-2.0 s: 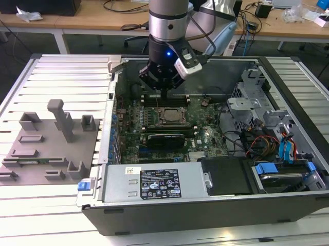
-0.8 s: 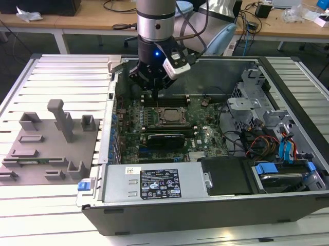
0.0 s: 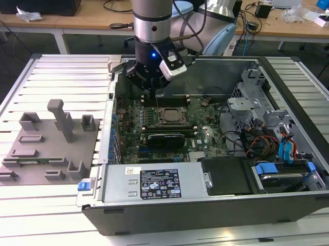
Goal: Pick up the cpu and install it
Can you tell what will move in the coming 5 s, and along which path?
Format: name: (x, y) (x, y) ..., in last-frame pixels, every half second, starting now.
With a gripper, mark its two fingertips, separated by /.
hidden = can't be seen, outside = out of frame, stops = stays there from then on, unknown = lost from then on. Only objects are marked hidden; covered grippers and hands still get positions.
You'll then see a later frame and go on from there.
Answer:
thin metal CPU socket lever: (157, 99) (157, 99) (157, 99) (157, 99) (157, 99) (157, 99) (157, 99) (157, 99) (165, 101) (169, 103) (169, 103)
gripper: (152, 105)/(152, 105) (152, 105)/(152, 105) (152, 102)/(152, 102) (152, 102)/(151, 102) (151, 101)/(151, 101) (151, 100)/(151, 100) (151, 99)/(151, 99) (153, 99)/(153, 99) (157, 99)/(157, 99) (163, 100)/(162, 100) (163, 100)/(162, 100)

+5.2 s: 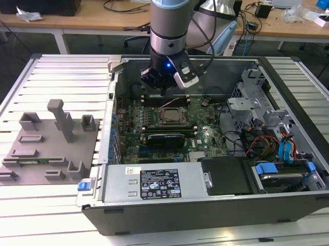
gripper: (163, 101)/(163, 101) (163, 103)/(163, 103) (163, 105)/(163, 105) (164, 106)/(164, 106) (168, 107)/(167, 107) (169, 108)/(169, 108) stops

